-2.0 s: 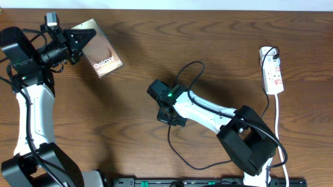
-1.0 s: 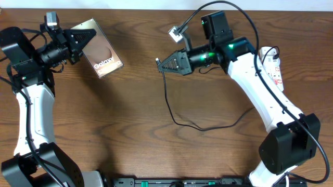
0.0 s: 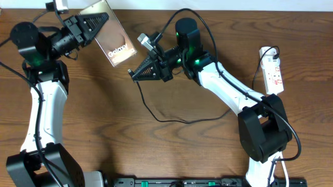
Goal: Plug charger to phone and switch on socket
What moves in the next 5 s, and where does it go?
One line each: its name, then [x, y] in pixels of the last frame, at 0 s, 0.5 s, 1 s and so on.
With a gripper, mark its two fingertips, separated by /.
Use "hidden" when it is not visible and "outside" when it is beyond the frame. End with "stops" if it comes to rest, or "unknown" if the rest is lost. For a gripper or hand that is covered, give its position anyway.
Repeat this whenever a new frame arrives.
Galaxy smartphone: [109, 33] [107, 31] [109, 34] [109, 34] [109, 35] [108, 33] [108, 33] [108, 32] [98, 34] [86, 36] [84, 41]
black charging cable: [206, 116] [205, 116] [205, 115] [204, 114] [204, 114] [204, 113] [204, 112] [204, 112] [201, 109] [197, 106] [195, 105]
robot's left gripper: [107, 15]/[107, 15] [107, 14]/[107, 13] [109, 17]/[109, 17] [110, 17]/[110, 17] [110, 18]/[110, 18] [109, 16]/[109, 16] [110, 16]/[110, 16] [109, 15]/[109, 15] [109, 15]/[109, 15] [88, 18]/[88, 18] [78, 21]/[78, 21]
robot's right gripper: [134, 78]/[134, 78] [133, 76]/[133, 76] [132, 74]/[132, 74] [132, 73]/[132, 73] [131, 72]/[131, 72] [131, 70]/[131, 70] [130, 68]/[130, 68] [129, 65]/[129, 65] [129, 65]/[129, 65] [131, 70]/[127, 62] [139, 73]/[156, 77]

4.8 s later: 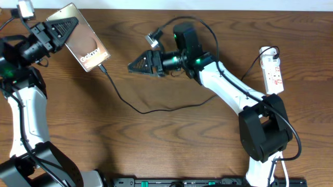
Galaxy smartphone: [79, 37] [92, 47] [105, 60] [118, 76] [131, 92] [133, 96] [131, 97] [131, 99] [130, 100] stops
black charging cable: [195, 104] [195, 107] [199, 113] [206, 122] [213, 130] [214, 131] [215, 132] [215, 133] [216, 134] stops
robot's left gripper: [77, 20]/[77, 20] [81, 24]/[81, 24] [120, 59]/[120, 59] [135, 83]/[135, 82] [132, 86]/[132, 86] [129, 89]/[133, 85] [127, 89]/[138, 81] [124, 93]/[138, 82] [121, 96]/[136, 84] [119, 100]/[135, 88] [118, 103]/[133, 91]
robot's right gripper: [130, 68]/[139, 71] [171, 70]/[196, 71] [198, 53]/[227, 58] stops

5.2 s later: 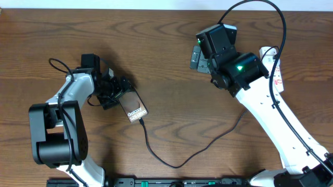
robot's left gripper: [117, 103]/[133, 91] [110, 99]/[128, 88] [93, 73]/[116, 66] [82, 72]/[108, 65] stops
robot's right gripper: [199, 54]/[228, 60] [199, 55]/[228, 60] [198, 60]/[227, 64] [206, 58]/[233, 63] [264, 49]/[285, 61] [265, 57]/[286, 68] [269, 57]/[293, 67] [267, 61]/[290, 71] [266, 61]/[287, 71] [264, 56]/[283, 64] [263, 55]/[282, 62]

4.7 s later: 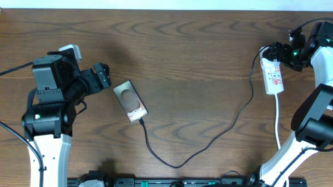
robot's left gripper: [82, 73]/[108, 66] [82, 73]/[108, 66] [82, 73]/[108, 66] [82, 73]/[108, 66] [82, 73]/[108, 66] [82, 73]/[108, 66] [82, 73]/[108, 66] [82, 73]/[108, 66] [82, 73]/[108, 66] [82, 75]/[108, 68] [78, 93]/[105, 88]
robot's right gripper: [265, 54]/[284, 61] [262, 57]/[281, 64] [260, 59]/[278, 67] [260, 58]/[277, 67] [259, 59]/[276, 68] [266, 71]/[285, 82] [294, 61]/[318, 74] [319, 37]/outside [322, 38]/outside stops

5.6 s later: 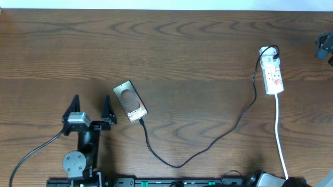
robot's left gripper: [78, 95]/[107, 96] [85, 106]/[112, 106] [86, 105]/[114, 107] [87, 105]/[115, 107] [84, 106]/[111, 106] [81, 107]/[109, 106] stops
robot's right gripper: [321, 38]/outside [321, 38]/outside [321, 38]/outside [321, 38]/outside [321, 38]/outside [321, 38]/outside [321, 38]/outside [322, 37]/outside [280, 39]/[311, 45] [250, 86]/[281, 84] [246, 102]/[276, 99]

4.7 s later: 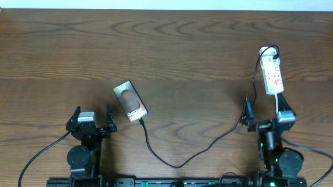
robot's right gripper: [247, 98]/[277, 94] [243, 104]/[272, 102] [242, 107]/[270, 105] stops

